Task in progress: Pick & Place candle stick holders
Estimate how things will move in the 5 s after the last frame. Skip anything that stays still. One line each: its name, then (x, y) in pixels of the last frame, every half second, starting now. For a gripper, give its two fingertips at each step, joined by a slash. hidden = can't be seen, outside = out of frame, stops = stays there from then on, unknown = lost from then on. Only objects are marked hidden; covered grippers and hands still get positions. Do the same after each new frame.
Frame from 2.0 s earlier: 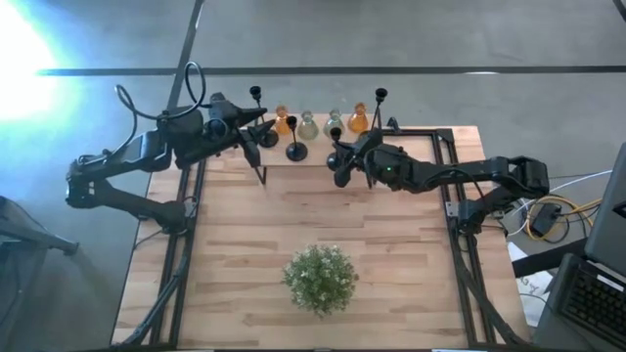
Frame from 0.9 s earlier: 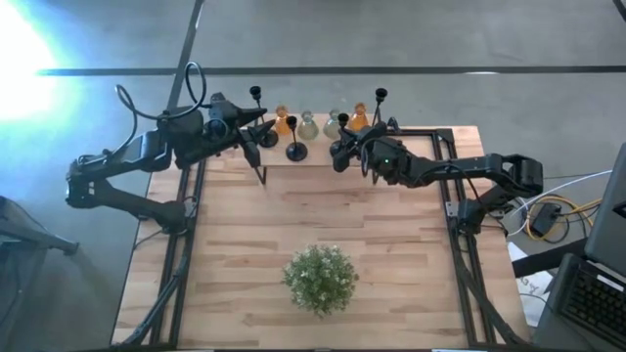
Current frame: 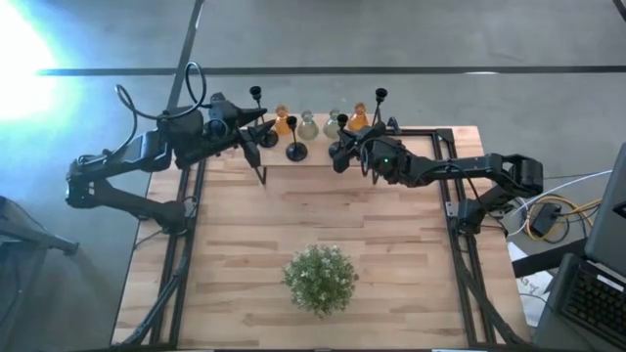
robot's right gripper: (340, 130)/(340, 130) (339, 132)/(342, 130) (347, 132)/(355, 126) (343, 137)/(352, 130) (340, 140)/(347, 134) (337, 143)/(344, 136) (340, 140)/(340, 139) (341, 133)/(341, 133) stops

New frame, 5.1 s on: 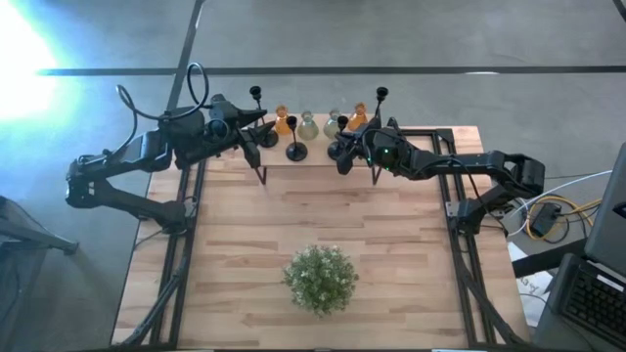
robot's left gripper: (262, 109)/(269, 118) (262, 109)/(269, 118) (262, 109)/(269, 119) (264, 135)/(267, 145) (241, 177)/(241, 177) (247, 184)/(247, 184) (243, 187)/(243, 187) (245, 189)/(245, 189) (248, 198)/(248, 198) stops
robot's right gripper: (336, 134)/(337, 133) (333, 136)/(340, 130) (342, 140)/(348, 133) (369, 164)/(370, 160) (417, 178)/(417, 178) (411, 194)/(411, 194) (414, 195)/(414, 195) (400, 200)/(400, 200) (393, 204)/(393, 204) stops

